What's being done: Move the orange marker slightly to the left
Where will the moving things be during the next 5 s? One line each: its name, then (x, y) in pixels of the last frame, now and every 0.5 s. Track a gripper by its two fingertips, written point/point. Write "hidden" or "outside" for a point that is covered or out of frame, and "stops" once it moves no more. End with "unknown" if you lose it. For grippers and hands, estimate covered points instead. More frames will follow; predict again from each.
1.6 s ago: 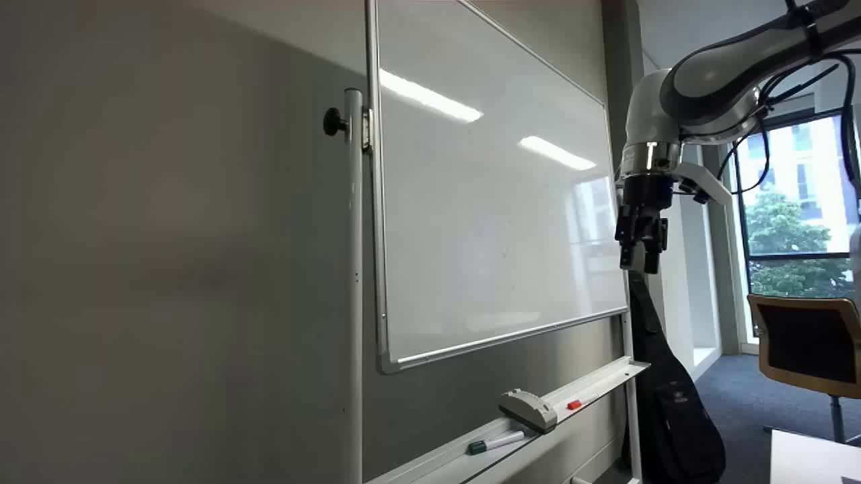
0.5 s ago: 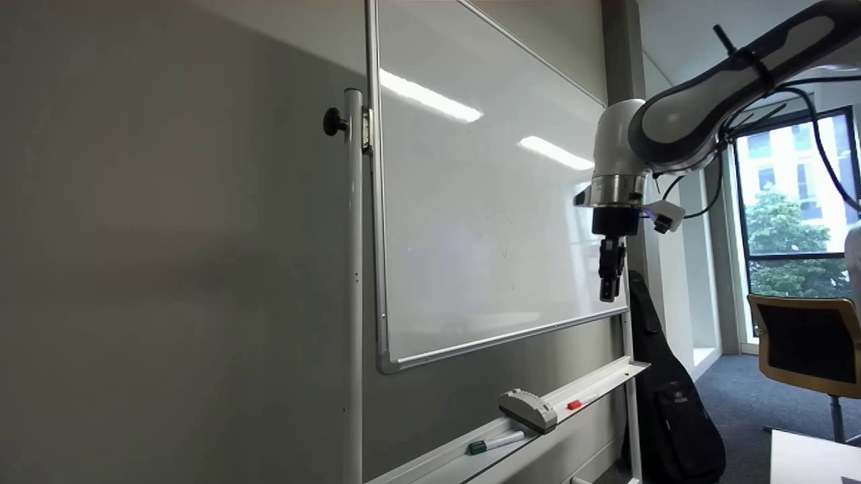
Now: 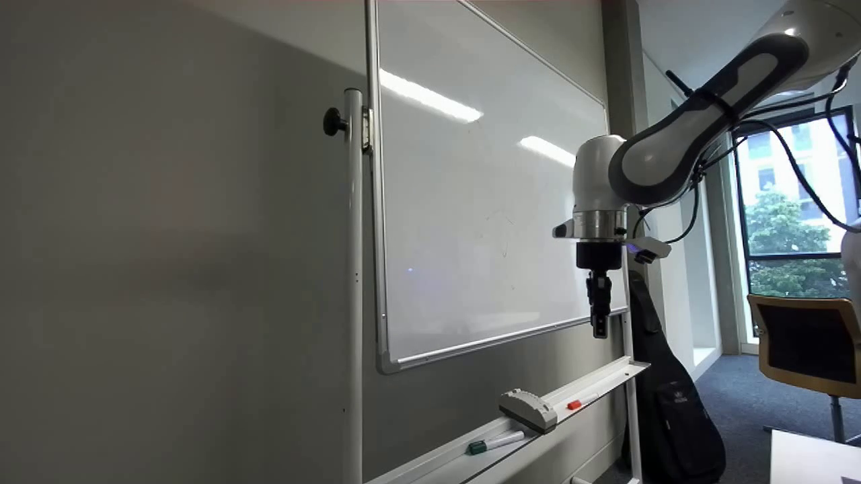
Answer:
gripper: (595, 326)/(599, 338) (593, 325)/(597, 338) (596, 327)/(603, 343) (605, 332)/(610, 348) (601, 338)/(611, 354) (584, 350)/(589, 367) (586, 353)/(591, 370) (614, 363)/(623, 378) (617, 360)/(616, 372) (615, 361)/(598, 368) (611, 360)/(585, 361)

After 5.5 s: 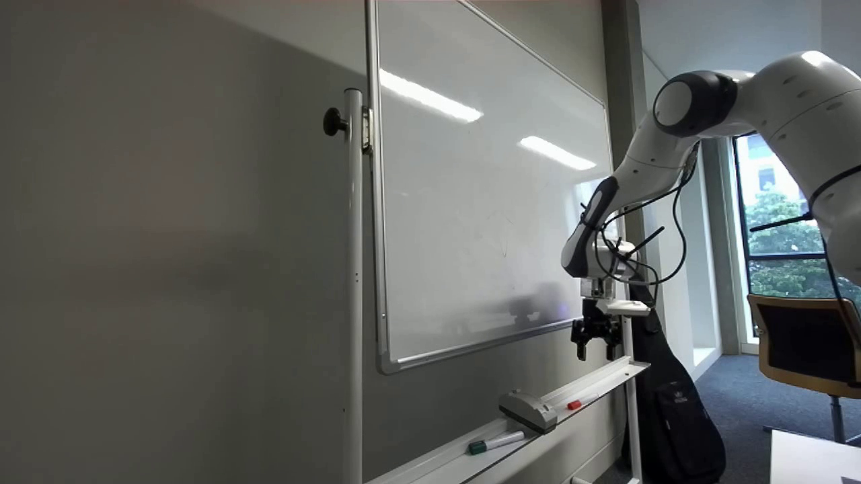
gripper: (610, 360)/(584, 361) (612, 363)/(581, 359) (602, 363)/(571, 353) (605, 370)/(575, 358) (604, 371)/(575, 358) (604, 371)/(575, 358) (601, 372)/(573, 357) (607, 381)/(578, 366) (614, 389)/(584, 376) (608, 394)/(578, 383) (603, 394)/(573, 383)

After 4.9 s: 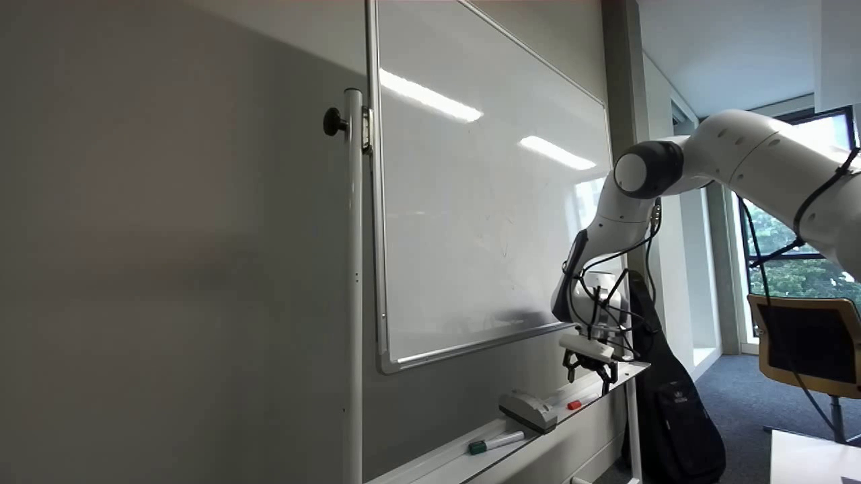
gripper: (604, 394)/(574, 383) (602, 398)/(572, 388) (601, 402)/(571, 392) (605, 404)/(575, 395) (606, 405)/(576, 396) (603, 405)/(578, 398) (603, 405)/(578, 398) (598, 404)/(584, 399) (599, 404)/(593, 403) (599, 404)/(593, 402) (599, 395)/(593, 393)

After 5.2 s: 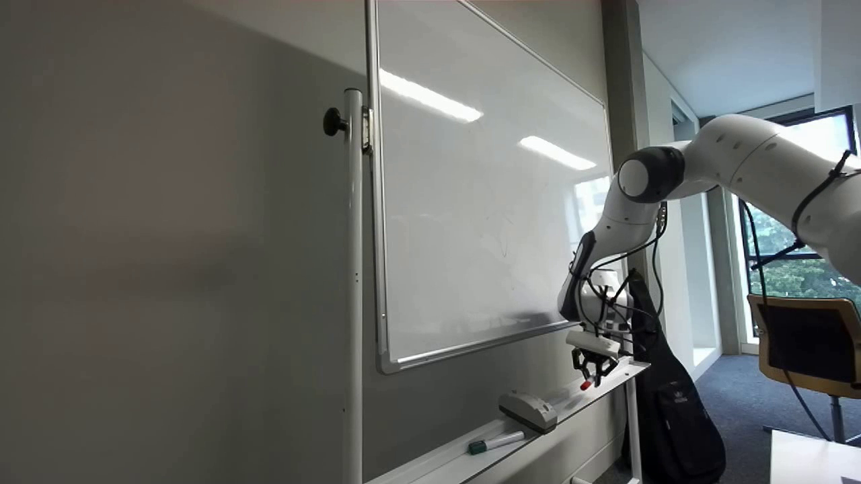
white marker with orange cap: (592, 380) (607, 373) (623, 368) (638, 364) (623, 360) (595, 374) (581, 399) (567, 421) (536, 387) (534, 372) (532, 372)
gripper: (597, 386)/(591, 384) (600, 380)/(594, 378) (618, 387)/(611, 386) (646, 373)/(638, 372) (623, 371)/(615, 367) (595, 384)/(587, 380) (579, 393)/(571, 389) (569, 432)/(559, 429) (538, 396)/(530, 391) (539, 383)/(531, 378) (540, 383)/(533, 378)

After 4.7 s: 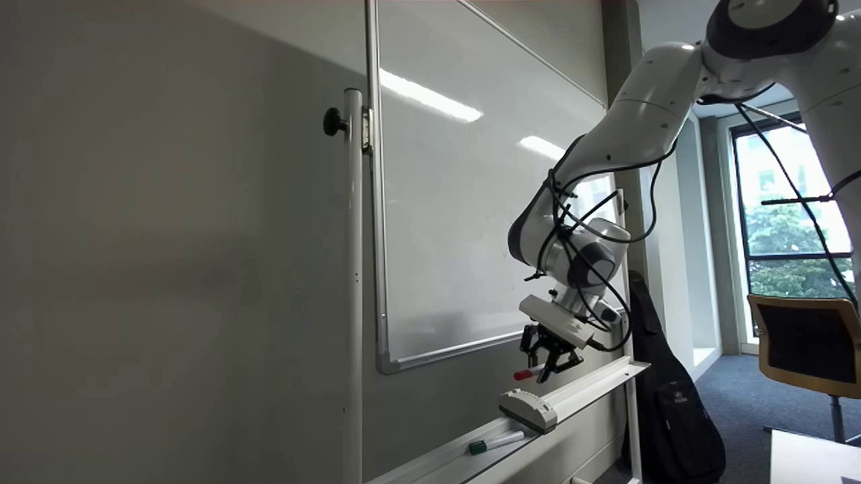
white marker with orange cap: (534, 371) (531, 373) (531, 376) (531, 376) (528, 383) (533, 390) (536, 393) (536, 392) (541, 385) (553, 380) (570, 381)
gripper: (540, 383)/(533, 378) (540, 384)/(533, 379) (540, 388)/(534, 383) (540, 388)/(534, 383) (537, 390)/(531, 385) (544, 403)/(538, 398) (552, 404)/(548, 399) (553, 406)/(550, 401) (555, 396)/(552, 391) (570, 387)/(566, 382) (590, 389)/(586, 385)

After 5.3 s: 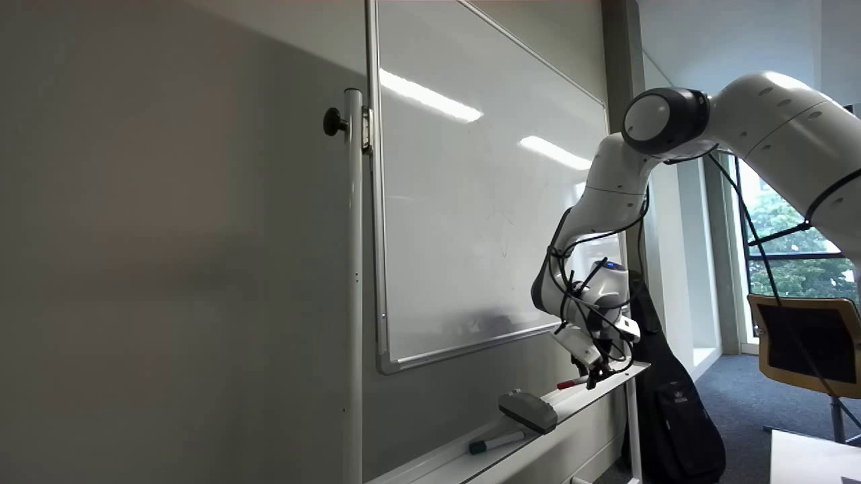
white marker with orange cap: (576, 382) (563, 373) (555, 372) (554, 377) (565, 389) (573, 402) (571, 403) (566, 401) stops
gripper: (591, 388)/(586, 383) (580, 379)/(575, 375) (561, 372)/(557, 367) (568, 382)/(564, 378) (581, 396)/(576, 392) (590, 409)/(585, 404) (585, 408)/(580, 404) (582, 405)/(576, 400) (588, 408)/(571, 394) (613, 428)/(587, 407) (627, 417)/(610, 395)

